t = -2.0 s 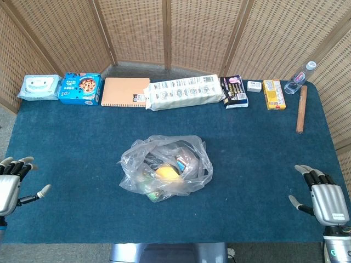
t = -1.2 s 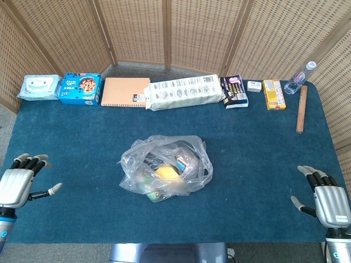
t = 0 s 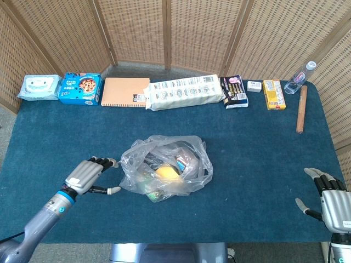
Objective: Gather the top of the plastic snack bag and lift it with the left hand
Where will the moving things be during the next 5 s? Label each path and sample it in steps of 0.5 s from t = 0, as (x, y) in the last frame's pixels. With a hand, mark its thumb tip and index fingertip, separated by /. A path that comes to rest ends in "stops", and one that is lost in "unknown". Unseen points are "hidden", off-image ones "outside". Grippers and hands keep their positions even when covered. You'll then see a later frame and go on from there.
left robot hand: (120, 188)/(116, 163) (144, 186)/(140, 162) (152, 177)/(150, 156) (154, 174)/(155, 158) (157, 166)/(161, 155) (150, 148)/(168, 149) (125, 132)/(152, 142) (113, 131)/(137, 143) (130, 140)/(153, 152) (142, 135)/(169, 146) (136, 130)/(154, 142)
right robot hand: (296, 199)/(305, 169) (302, 201)/(312, 171) (302, 201)/(312, 171) (302, 201)/(312, 171) (303, 201)/(314, 172) (302, 201)/(313, 172) (301, 201)/(312, 171) (300, 201)/(311, 171) (301, 201)/(312, 171) (302, 202)/(313, 171) (298, 198)/(308, 168)

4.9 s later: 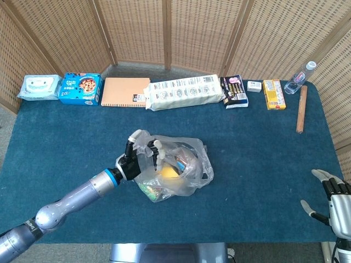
clear plastic snack bag: (172, 166) (167, 165) stops
left robot hand: (140, 130)/(158, 142) (118, 130)/(137, 142) (114, 131)/(133, 144) (117, 130)/(136, 144) (122, 130)/(141, 144) (129, 131)/(147, 145) (127, 135)/(144, 149) (122, 135)/(139, 148) (119, 134)/(137, 147) stops
right robot hand: (301, 201)/(312, 170) (284, 189)/(292, 159) (252, 178)/(251, 146) (235, 170)/(230, 141) (219, 168)/(211, 140) (194, 173)/(185, 145) (183, 173)/(180, 147) (193, 163)/(188, 140) (200, 160)/(192, 138) (205, 162)/(192, 140) (209, 162)/(195, 141)

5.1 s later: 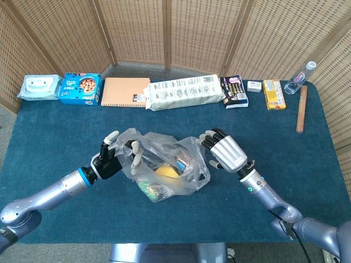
clear plastic snack bag: (165, 164) (161, 164) (161, 164) (162, 163) (162, 161) (163, 158) (167, 153) (172, 153) stops
left robot hand: (118, 132)/(136, 145) (120, 130)/(138, 143) (120, 131)/(138, 144) (120, 131)/(138, 144) (117, 129)/(135, 142) (110, 127)/(130, 139) (110, 125)/(130, 137) (110, 123)/(131, 135) (112, 123)/(132, 134) (116, 122)/(136, 134) (129, 126)/(148, 137)
right robot hand: (210, 162)/(196, 141) (186, 170)/(172, 144) (177, 166)/(165, 140) (173, 159)/(169, 130) (180, 149)/(183, 120) (202, 133)/(211, 102) (214, 121)/(225, 89) (225, 125)/(235, 90) (228, 126)/(237, 90) (228, 128)/(236, 90) (223, 130)/(231, 89)

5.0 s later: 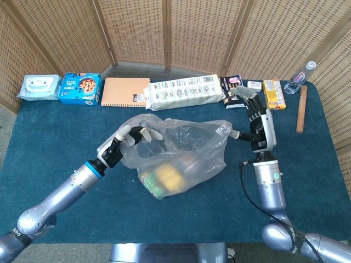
left robot hand: (129, 127)/(149, 137) (139, 133)/(162, 139) (147, 139)/(174, 138) (152, 144)/(180, 135) (161, 150)/(188, 139) (172, 150)/(198, 145) (176, 151)/(199, 159) (168, 148)/(188, 162) (161, 143)/(181, 157) (158, 140)/(181, 155) (158, 137)/(184, 155)
right robot hand: (223, 130)/(230, 89) (214, 136)/(221, 93) (207, 137)/(213, 91) (201, 136)/(206, 91) (194, 134)/(200, 89) (187, 134)/(193, 88) (177, 131)/(183, 87) (178, 125)/(185, 81) (183, 123)/(190, 80) (182, 124)/(189, 82) (181, 124)/(187, 84)

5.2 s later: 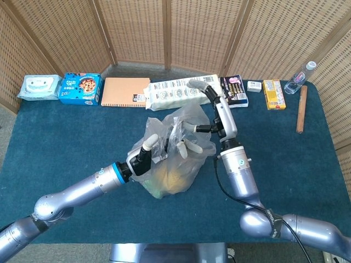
clear plastic snack bag: (171, 153) (166, 150) (164, 151) (164, 150) (165, 150) (166, 150) (165, 150) stops
left robot hand: (157, 135)/(185, 155) (139, 124)/(168, 145) (132, 119)/(162, 141) (129, 117)/(159, 139) (128, 116)/(157, 137) (128, 115)/(157, 137) (127, 114)/(156, 137) (124, 113)/(155, 135) (122, 111)/(154, 134) (119, 106)/(151, 128) (122, 103)/(148, 126)
right robot hand: (181, 124)/(187, 84) (184, 122)/(193, 85) (184, 125)/(194, 89) (188, 127)/(199, 87) (194, 132)/(204, 88) (202, 141)/(207, 97) (210, 144)/(213, 100) (218, 140)/(222, 97) (227, 136)/(234, 93) (236, 135)/(247, 93) (240, 135)/(254, 95)

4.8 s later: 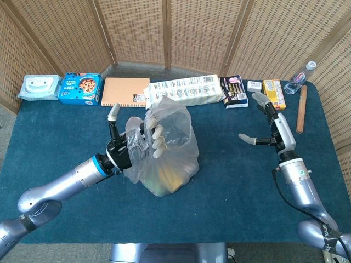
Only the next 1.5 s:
left robot hand: (117, 104)/(149, 126) (129, 102)/(146, 125) (148, 96)/(144, 125) (164, 84)/(149, 111)
right robot hand: (239, 135)/(252, 95) (241, 134)/(256, 94) (248, 135)/(258, 106) (253, 148)/(261, 120)

